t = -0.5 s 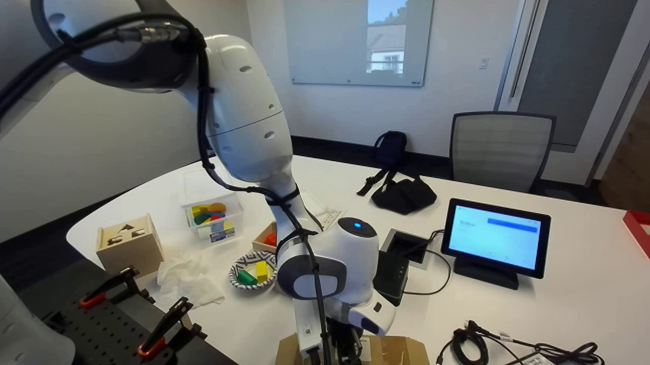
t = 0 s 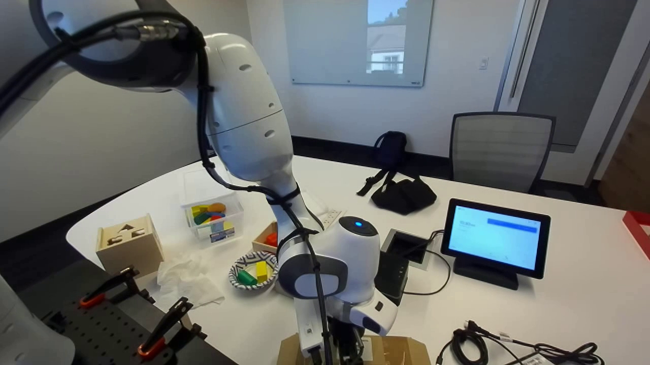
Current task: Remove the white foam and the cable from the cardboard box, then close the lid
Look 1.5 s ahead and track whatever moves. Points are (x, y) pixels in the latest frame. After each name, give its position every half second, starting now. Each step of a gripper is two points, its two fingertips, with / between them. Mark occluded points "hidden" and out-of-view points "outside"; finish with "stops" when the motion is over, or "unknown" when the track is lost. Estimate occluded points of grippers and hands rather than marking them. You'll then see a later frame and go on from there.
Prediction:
gripper: outside/(337, 351) outside/(339, 348) (368, 321)/(341, 296) (347, 240)/(315, 227)

